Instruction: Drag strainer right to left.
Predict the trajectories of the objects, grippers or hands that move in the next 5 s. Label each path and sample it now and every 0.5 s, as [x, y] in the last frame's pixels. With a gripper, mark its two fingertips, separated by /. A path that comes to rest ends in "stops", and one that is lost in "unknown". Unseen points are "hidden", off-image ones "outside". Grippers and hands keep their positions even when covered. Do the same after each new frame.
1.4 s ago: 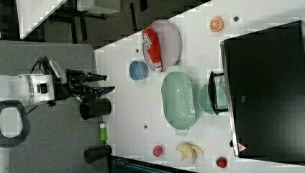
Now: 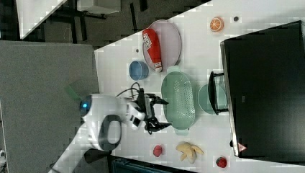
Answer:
green oval strainer: [178, 100] [178, 100] [178, 100] [173, 101] [163, 100] [151, 98] [144, 103] [138, 104] [131, 103] [126, 105] [126, 105]
black robot gripper: [169, 103]/[172, 124] [174, 98]/[177, 118] [178, 93]/[180, 112] [169, 96]/[171, 114] [159, 94]/[161, 112] [148, 92]/[150, 108] [144, 98]/[146, 114] [138, 98]/[139, 114] [131, 97]/[132, 112] [124, 98]/[126, 113] [123, 103]/[126, 119]

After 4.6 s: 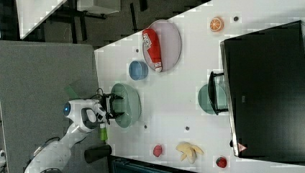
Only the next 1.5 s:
black robot gripper: [123, 98]/[125, 113] [123, 102]/[126, 119] [120, 95]/[130, 118] [117, 88]/[134, 117]

